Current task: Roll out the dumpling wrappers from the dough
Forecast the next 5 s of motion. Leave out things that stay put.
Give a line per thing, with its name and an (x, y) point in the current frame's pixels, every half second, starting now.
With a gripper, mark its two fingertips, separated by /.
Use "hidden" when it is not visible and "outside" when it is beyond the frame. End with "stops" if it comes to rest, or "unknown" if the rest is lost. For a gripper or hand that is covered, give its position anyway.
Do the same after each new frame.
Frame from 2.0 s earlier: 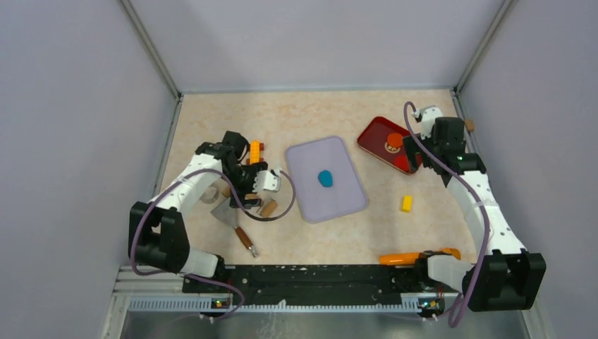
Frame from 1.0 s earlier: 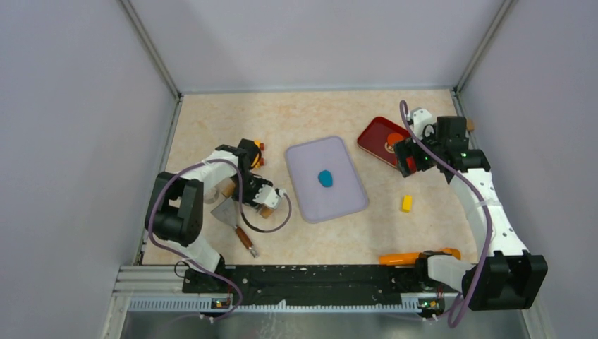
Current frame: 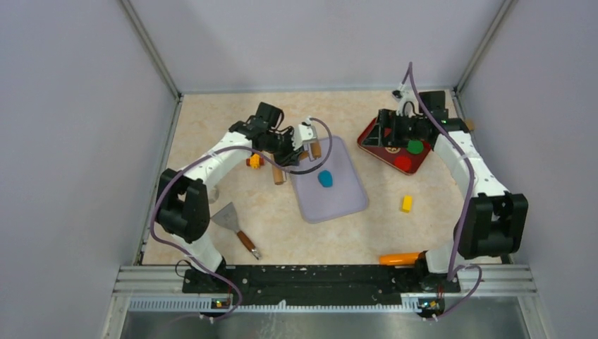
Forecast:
wooden dough roller: (295, 161) (319, 162) (327, 160) (332, 160) (335, 160) (339, 164) (343, 167) (342, 169) (335, 171) (329, 162) (337, 164)
robot's left gripper: (298, 159)/(299, 164) (322, 160)/(325, 165) (329, 158)/(332, 163) (325, 154)/(330, 165) (334, 161)/(335, 166) (342, 163)/(344, 167) (343, 167)/(345, 172) (340, 169)/(342, 173) (330, 173)/(333, 178) (325, 163)/(328, 167) (336, 166)/(338, 171)
robot's right gripper: (362, 143)/(378, 144) (339, 143)/(350, 147) (332, 154)/(336, 155) (337, 152)/(341, 153) (338, 152)/(341, 154) (347, 155)/(352, 156) (348, 159)/(353, 159) (345, 160)/(350, 160) (336, 164)/(342, 165) (330, 153)/(334, 153) (340, 156)/(346, 156)

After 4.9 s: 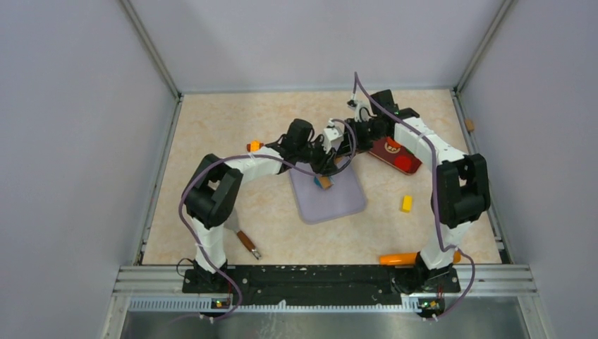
wooden dough roller: (336, 163) (343, 166) (349, 162) (356, 158) (353, 159) (352, 164) (350, 167) (338, 170) (336, 158) (350, 163) (355, 161)
blue dough: (321, 181) (324, 181) (333, 179) (340, 178) stops
robot's left gripper: (335, 165)/(337, 169) (341, 168)/(343, 172) (347, 164)/(350, 168) (355, 163)/(358, 166) (352, 163)/(355, 168) (351, 167)/(353, 171) (348, 169)/(351, 174) (336, 176)/(338, 180) (333, 162)/(335, 167) (349, 166)/(352, 171) (354, 164)/(357, 168)
robot's right gripper: (340, 154)/(345, 154) (345, 157)/(350, 157) (348, 152)/(354, 152) (355, 149)/(361, 148) (352, 149)/(358, 148) (351, 154)/(357, 153) (350, 155)/(356, 153) (338, 162)/(343, 160) (334, 147)/(339, 145) (353, 152)/(359, 150) (359, 146)/(366, 143)

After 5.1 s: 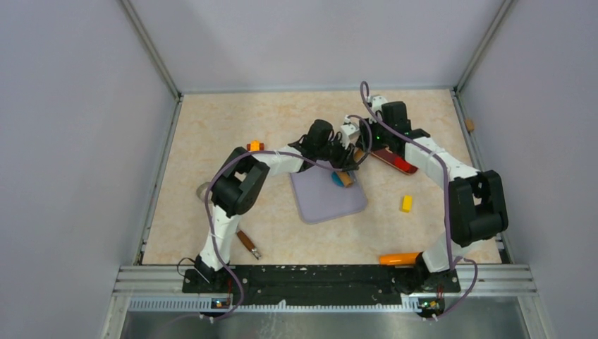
wooden dough roller: (356, 160) (359, 161) (364, 162) (363, 158) (341, 158) (309, 153) (285, 156) (282, 160) (282, 162) (282, 162) (276, 160)
robot's left gripper: (355, 163)/(358, 167) (358, 165)/(361, 168) (365, 168)/(368, 171) (365, 162)/(368, 166) (335, 161)/(338, 166) (313, 164)/(317, 168) (287, 161)/(291, 163) (285, 166)/(290, 168) (285, 168)/(290, 170) (285, 167)/(290, 170) (278, 165)/(283, 167)
robot's right gripper: (360, 145)/(368, 143) (370, 147)/(378, 143) (377, 148)/(385, 145) (373, 141)/(380, 139) (358, 154)/(371, 151) (363, 163)/(371, 163) (352, 175)/(361, 174) (346, 176)/(355, 174) (345, 179)/(352, 177) (342, 179)/(345, 179) (335, 178)/(337, 177)

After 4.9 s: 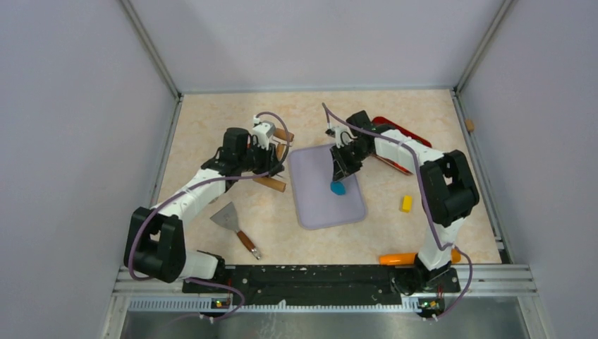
wooden dough roller: (277, 160) (276, 160) (276, 160) (277, 160) (277, 161) (276, 161) (273, 160) (272, 161) (279, 164) (314, 170) (331, 168)
robot's left gripper: (279, 166)/(284, 168) (278, 165)/(283, 167) (278, 166)/(283, 168) (279, 166)/(283, 168) (279, 167)/(284, 168) (279, 168)/(283, 170) (275, 166)/(279, 168) (274, 166)/(278, 168) (280, 169)/(284, 171) (312, 173)/(314, 178) (333, 171)/(335, 177)
robot's right gripper: (334, 180)/(336, 179) (339, 174)/(345, 170) (342, 181)/(349, 176) (342, 176)/(349, 171) (345, 179)/(352, 176) (346, 180)/(347, 179) (331, 183)/(332, 182) (327, 181)/(328, 181) (321, 171)/(330, 165) (344, 142)/(354, 139) (338, 151)/(347, 151)

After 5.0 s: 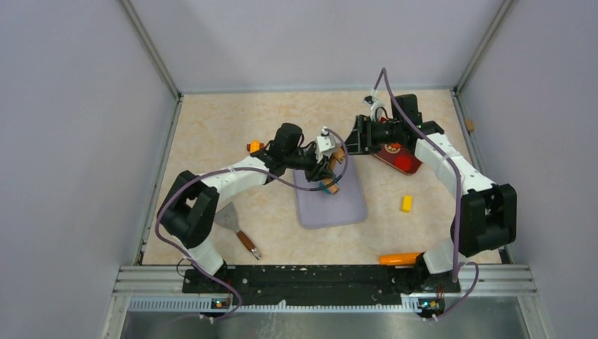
wooden dough roller: (332, 168) (334, 170) (336, 170) (342, 172) (343, 172) (340, 172) (331, 171) (337, 169) (342, 169) (347, 167) (354, 164)
robot's left gripper: (334, 171)/(336, 176) (335, 174)/(336, 179) (335, 174)/(336, 180) (339, 176)/(341, 181) (344, 173)/(346, 177) (339, 180)/(341, 184) (329, 175)/(332, 180) (336, 169)/(339, 174) (342, 173)/(345, 177) (348, 170)/(351, 174) (354, 169)/(357, 172)
robot's right gripper: (339, 151)/(348, 152) (344, 143)/(351, 146) (344, 156)/(349, 156) (346, 159)/(351, 159) (350, 154)/(355, 153) (352, 164)/(357, 163) (340, 158)/(345, 157) (343, 149)/(348, 148) (352, 155)/(358, 153) (355, 150)/(362, 149) (360, 149)/(367, 148)

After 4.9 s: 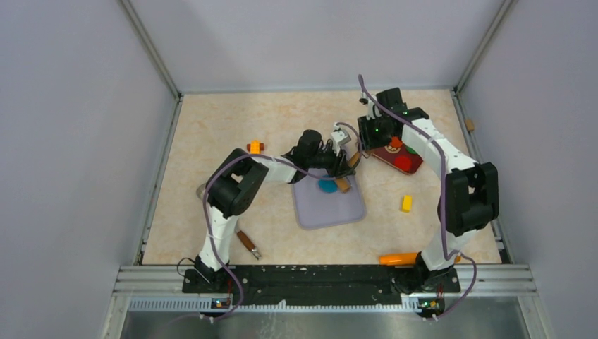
wooden dough roller: (351, 165) (360, 160) (350, 158) (340, 166) (336, 170) (330, 170) (329, 169) (330, 169) (329, 164) (329, 168) (329, 176)
robot's left gripper: (353, 169)/(356, 173) (363, 166)/(365, 170) (347, 165)/(350, 169) (337, 167)/(341, 171) (333, 174)/(338, 177) (326, 179)/(330, 183) (326, 172)/(329, 177) (325, 173)/(327, 178) (287, 143)/(301, 153) (300, 138)/(311, 141) (298, 146)/(306, 152)
robot's right gripper: (359, 150)/(366, 148) (362, 146)/(369, 144) (348, 147)/(354, 144) (342, 149)/(346, 146) (341, 153)/(346, 150) (333, 159)/(337, 156) (325, 167)/(330, 164) (325, 168)/(329, 167) (338, 156)/(340, 150) (339, 171)/(335, 164) (333, 178)/(329, 171)

